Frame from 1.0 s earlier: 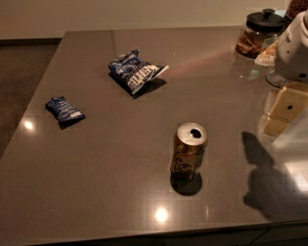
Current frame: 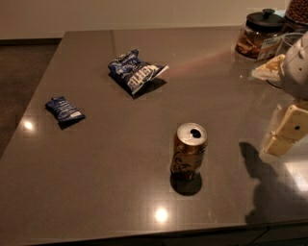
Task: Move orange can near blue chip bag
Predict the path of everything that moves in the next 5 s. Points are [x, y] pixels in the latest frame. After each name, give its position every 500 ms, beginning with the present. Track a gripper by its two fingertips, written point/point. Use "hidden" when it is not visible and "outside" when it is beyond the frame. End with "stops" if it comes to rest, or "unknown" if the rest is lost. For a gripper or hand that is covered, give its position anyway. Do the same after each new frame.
orange soda can: [189, 151] [189, 151] [189, 151] [188, 152] [187, 152] [184, 149] [175, 132] [161, 114] [146, 101] [149, 90] [156, 87]
robot gripper: [264, 158]/[252, 73] [242, 173]/[230, 88] [219, 187]/[209, 103] [199, 192]/[191, 116] [184, 177]/[181, 124] [172, 163]/[173, 126] [161, 142]/[164, 109] [147, 120]/[152, 90] [132, 104]/[137, 77] [137, 93]/[142, 69] [143, 89]/[149, 68]

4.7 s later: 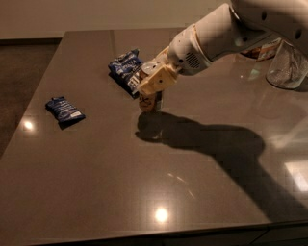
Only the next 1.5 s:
orange soda can: [151, 87] [158, 88] stops
robot gripper: [138, 89]/[143, 66] [146, 89]/[151, 68] stops

